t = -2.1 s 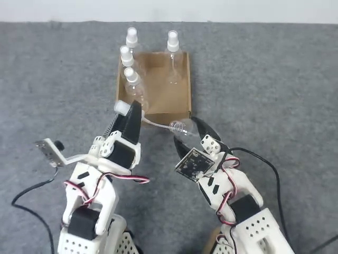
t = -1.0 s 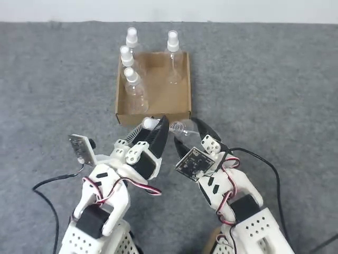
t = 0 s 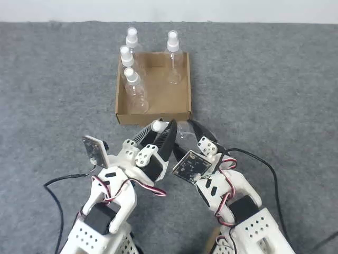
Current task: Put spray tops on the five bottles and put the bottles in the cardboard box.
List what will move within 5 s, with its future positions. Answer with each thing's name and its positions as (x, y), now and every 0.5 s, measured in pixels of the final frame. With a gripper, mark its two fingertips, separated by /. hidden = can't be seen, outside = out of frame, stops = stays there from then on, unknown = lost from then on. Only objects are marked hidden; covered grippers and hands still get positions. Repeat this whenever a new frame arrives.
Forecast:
clear plastic bottle: (189, 135) (189, 135) (189, 135) (190, 135) (192, 133) (196, 130) (199, 127) (194, 127) (184, 131) (180, 133) (178, 132)
white spray top: (163, 127) (164, 128) (166, 127) (167, 127) (172, 123) (179, 116) (186, 110) (187, 107) (178, 113) (181, 121) (191, 132)
left gripper: (161, 119)/(174, 120) (161, 119)/(175, 120) (161, 121)/(184, 124) (162, 127)/(188, 128) (159, 128)/(183, 127) (152, 123)/(177, 123) (146, 119)/(170, 118) (137, 112)/(160, 108) (138, 108)/(162, 106) (148, 111)/(172, 111) (158, 116)/(184, 120)
right gripper: (171, 139)/(188, 120) (171, 139)/(187, 120) (171, 139)/(187, 119) (172, 138)/(189, 118) (175, 134)/(193, 116) (178, 128)/(198, 112) (181, 122)/(203, 109) (177, 122)/(200, 110) (167, 128)/(189, 114) (164, 132)/(186, 117) (164, 132)/(185, 117)

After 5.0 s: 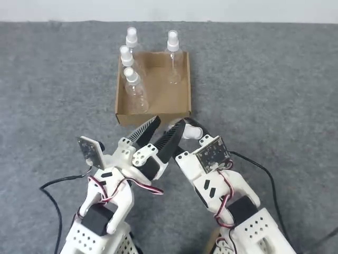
clear plastic bottle: (178, 132) (185, 127) (191, 122) (194, 119) (194, 119) (195, 120) (196, 122) (202, 121) (198, 112) (189, 105) (179, 100)
white spray top: (191, 132) (195, 129) (199, 125) (201, 123) (202, 123) (202, 123) (203, 123) (208, 121) (205, 108) (193, 99) (181, 92)
left gripper: (158, 116)/(184, 120) (152, 114)/(177, 116) (145, 113)/(171, 113) (113, 110)/(137, 104) (91, 108)/(98, 106) (88, 109)/(91, 108) stops
right gripper: (164, 132)/(185, 117) (170, 126)/(191, 113) (176, 121)/(198, 109) (180, 118)/(202, 107) (180, 118)/(202, 107) (181, 120)/(203, 109) (182, 123)/(204, 111) (187, 121)/(211, 108) (183, 113)/(207, 101) (175, 106)/(198, 96) (165, 101)/(187, 91)

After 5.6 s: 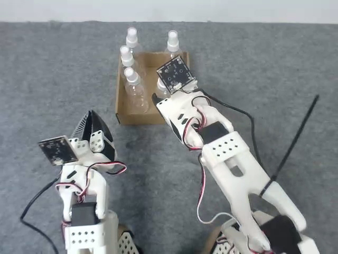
clear plastic bottle: (166, 94) (165, 90) (169, 88) (169, 94) (171, 91) (172, 89) (173, 89) (176, 89) stops
white spray top: (166, 83) (165, 78) (172, 74) (171, 79) (174, 76) (174, 74) (175, 73) (181, 71) stops
right gripper: (154, 94)/(175, 85) (153, 88)/(174, 80) (157, 85)/(179, 79) (157, 90)/(179, 84) (160, 86)/(181, 81) (160, 85)/(182, 79) (161, 84)/(183, 79) (165, 86)/(186, 81) (166, 87)/(187, 82) (168, 92)/(188, 87) (169, 97)/(189, 91)

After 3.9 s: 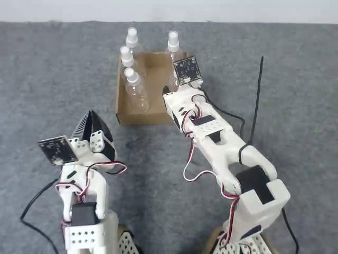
clear plastic bottle: (176, 89) (177, 89) (178, 90) (177, 93) (177, 93) (174, 94) (172, 94) stops
white spray top: (181, 71) (182, 70) (183, 69) (180, 74) (181, 71) (176, 73) (172, 73) stops
right gripper: (165, 86)/(186, 81) (167, 91)/(188, 86) (169, 96)/(190, 91) (168, 99)/(188, 94) (168, 102)/(188, 95) (171, 103)/(188, 96) (172, 103)/(188, 97) (175, 102)/(190, 95) (178, 101)/(192, 95) (180, 101)/(193, 94) (182, 101)/(194, 96)

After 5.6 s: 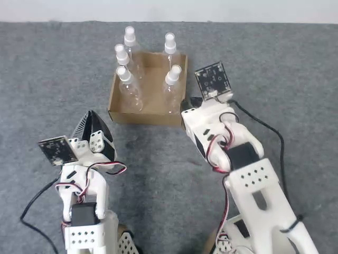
right gripper: (184, 99)/(191, 97) (190, 98)/(197, 97) (195, 97)/(202, 96) (200, 97)/(207, 95) (213, 100)/(220, 99) (217, 110)/(224, 108) (217, 120)/(223, 118) (218, 127)/(225, 125) (219, 137)/(226, 136) (218, 145)/(225, 144) (217, 154)/(224, 153)

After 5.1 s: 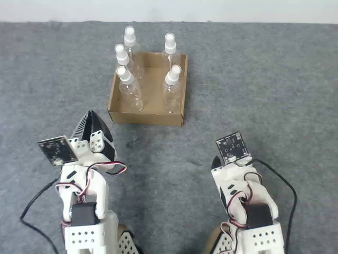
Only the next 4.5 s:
left gripper: (89, 111)/(92, 110) (96, 113)/(99, 112) (104, 115)/(106, 115) (122, 124)/(125, 125) (133, 135)/(136, 135) (133, 144)/(136, 144) (130, 152)/(132, 152) (126, 160)/(128, 160) stops
right gripper: (217, 156)/(223, 155) (217, 162)/(224, 161) (218, 169)/(224, 168) (218, 169)/(224, 168) (218, 169)/(224, 168) (218, 169)/(224, 168) (218, 169)/(224, 168) (218, 169)/(224, 168) (218, 169)/(224, 168) (219, 175)/(225, 174)

